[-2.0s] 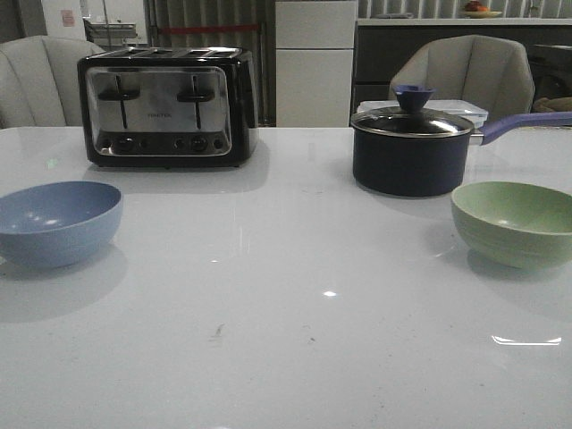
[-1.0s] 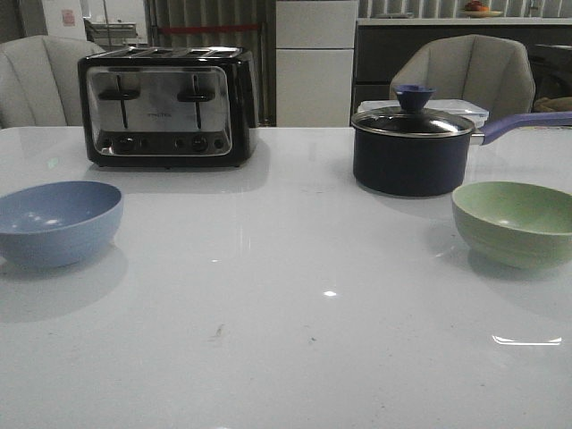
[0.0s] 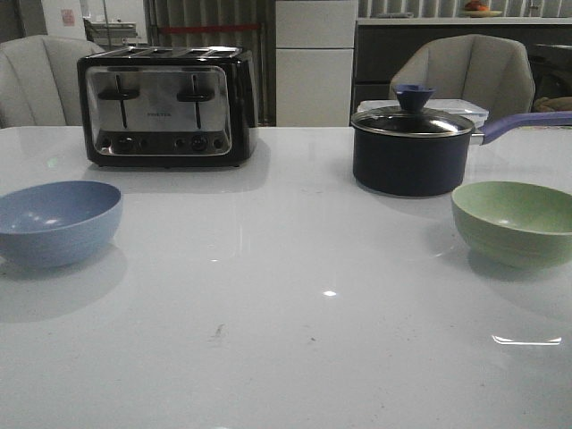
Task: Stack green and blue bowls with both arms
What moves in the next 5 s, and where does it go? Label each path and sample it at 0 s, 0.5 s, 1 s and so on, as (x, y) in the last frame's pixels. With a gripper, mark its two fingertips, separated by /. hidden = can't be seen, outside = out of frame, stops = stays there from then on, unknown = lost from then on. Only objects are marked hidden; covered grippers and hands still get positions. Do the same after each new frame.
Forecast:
green bowl: (517, 224) (517, 224) (517, 224) (519, 221) (485, 172) (325, 200) (305, 267) (298, 290) stops
robot's right gripper: outside outside (570, 224)/outside outside (537, 173)/(557, 175) (364, 194)/(382, 193) (338, 274)/(356, 271) (321, 254)/(369, 246) (400, 118)/(454, 113) outside outside

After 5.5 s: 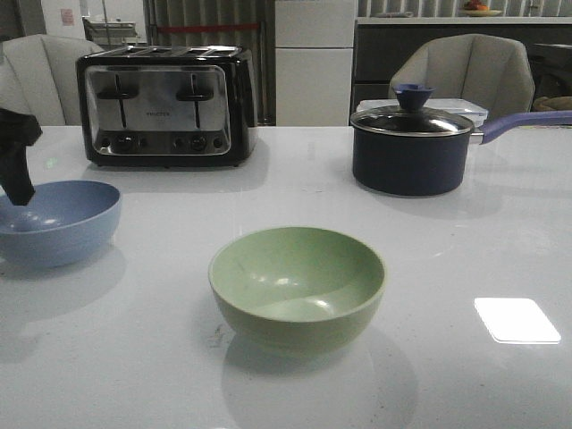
blue bowl: (55, 224) (60, 221) (61, 171) (152, 134) (252, 180) (293, 256) stops
robot's left gripper: outside/(15, 208) outside/(20, 243) outside/(8, 202) (87, 103)/(99, 104) (224, 185)/(236, 186) (234, 236)/(264, 238) (220, 167)/(265, 168) (93, 28)/(136, 30) outside outside outside

